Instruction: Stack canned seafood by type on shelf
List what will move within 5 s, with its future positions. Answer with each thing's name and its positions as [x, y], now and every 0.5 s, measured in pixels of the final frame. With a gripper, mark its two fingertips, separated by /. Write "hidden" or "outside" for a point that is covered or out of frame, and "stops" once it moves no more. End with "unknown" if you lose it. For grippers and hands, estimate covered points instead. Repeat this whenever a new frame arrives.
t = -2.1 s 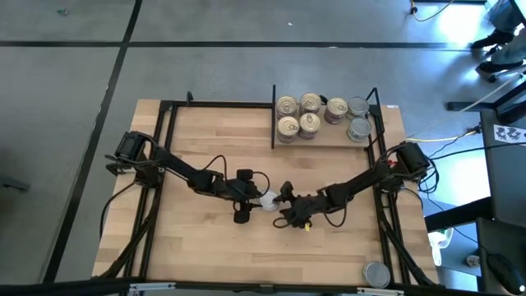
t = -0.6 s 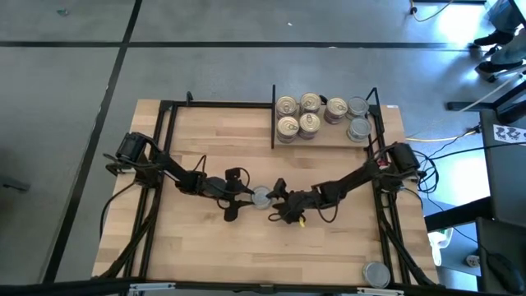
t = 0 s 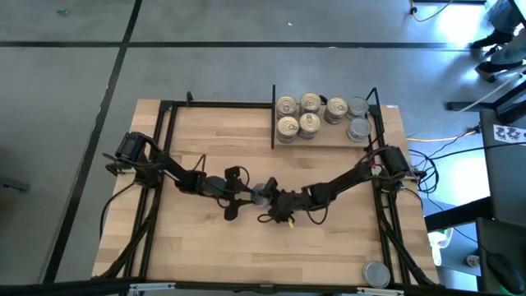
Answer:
small silver can: [261, 195] [271, 194] [313, 161] [328, 141] [335, 132] stops
robot's left gripper: [253, 193]/[253, 203] [252, 191]/[252, 201] [251, 189]/[252, 198] [251, 189]/[252, 198] [251, 189]/[252, 198] [251, 189]/[252, 198] [251, 189]/[252, 198] [251, 189]/[252, 198] [253, 189]/[253, 198] [259, 196]/[259, 206] [259, 205]/[258, 215]
robot's right gripper: [263, 199]/[259, 191] [271, 197]/[269, 191] [311, 166]/[312, 159] [335, 143]/[338, 137] [335, 135]/[338, 129] [334, 135]/[338, 127] [326, 138]/[333, 127] [316, 160]/[320, 147] [320, 212]/[320, 198] [335, 235]/[336, 226] [347, 252]/[347, 251]

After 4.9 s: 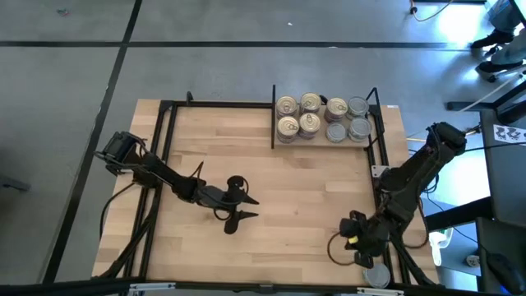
wide silver can: [376, 275] [376, 275] [376, 275] [345, 255] [313, 230] [299, 213] stops
robot's left gripper: [259, 204]/[258, 214] [258, 205]/[258, 216] [259, 204]/[258, 214] [259, 204]/[258, 214] [259, 202]/[259, 212] [259, 202]/[259, 212] [260, 200]/[260, 210] [277, 202]/[277, 213] [296, 199]/[297, 209] stops
robot's right gripper: [345, 249]/[345, 248] [362, 258]/[362, 257] [376, 280]/[376, 280] [344, 265]/[344, 264] [306, 227]/[306, 227] [293, 209]/[293, 209] [297, 208]/[297, 208] [314, 221]/[314, 221] [315, 212]/[315, 211] [312, 216]/[312, 206] [312, 216]/[312, 205]

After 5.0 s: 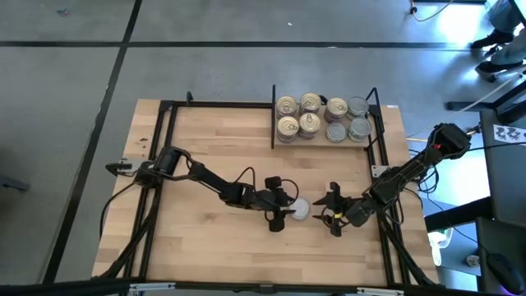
wide silver can: [299, 209] [298, 209] [297, 208] [295, 207] [294, 207] [293, 208] [293, 207] [303, 191] [313, 175] [333, 140] [338, 130]
robot's left gripper: [294, 200]/[295, 210] [293, 200]/[294, 210] [287, 200]/[288, 210] [287, 201]/[287, 211] [285, 201]/[285, 211] [285, 200]/[285, 210] [285, 200]/[286, 210] [285, 198]/[286, 208] [267, 188]/[267, 198] [258, 180]/[259, 190] [258, 179]/[259, 189]
robot's right gripper: [312, 216]/[312, 205] [311, 217]/[311, 205] [307, 222]/[305, 210] [299, 227]/[296, 214] [304, 225]/[297, 208] [301, 216]/[295, 202] [297, 213]/[292, 201] [296, 209]/[294, 202] [308, 190]/[308, 183] [330, 145]/[334, 138] [336, 132]/[341, 126]

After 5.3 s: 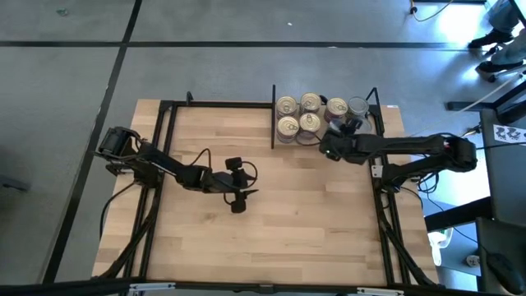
robot's left gripper: [257, 180]/[258, 190] [257, 183]/[258, 193] [257, 183]/[258, 193] [257, 183]/[258, 193] [257, 183]/[258, 193] [259, 182]/[259, 193] [240, 171]/[240, 177] [223, 168]/[223, 170] [215, 166]/[215, 166] [209, 163]/[209, 163] [208, 162]/[208, 162]
robot's right gripper: [336, 133]/[340, 127] [333, 139]/[338, 129] [332, 141]/[337, 129] [334, 138]/[340, 126] [329, 144]/[336, 132] [307, 172]/[311, 159] [316, 180]/[316, 173] [325, 173]/[325, 173] [329, 176]/[329, 175] [330, 169]/[330, 168] [330, 169]/[330, 168]

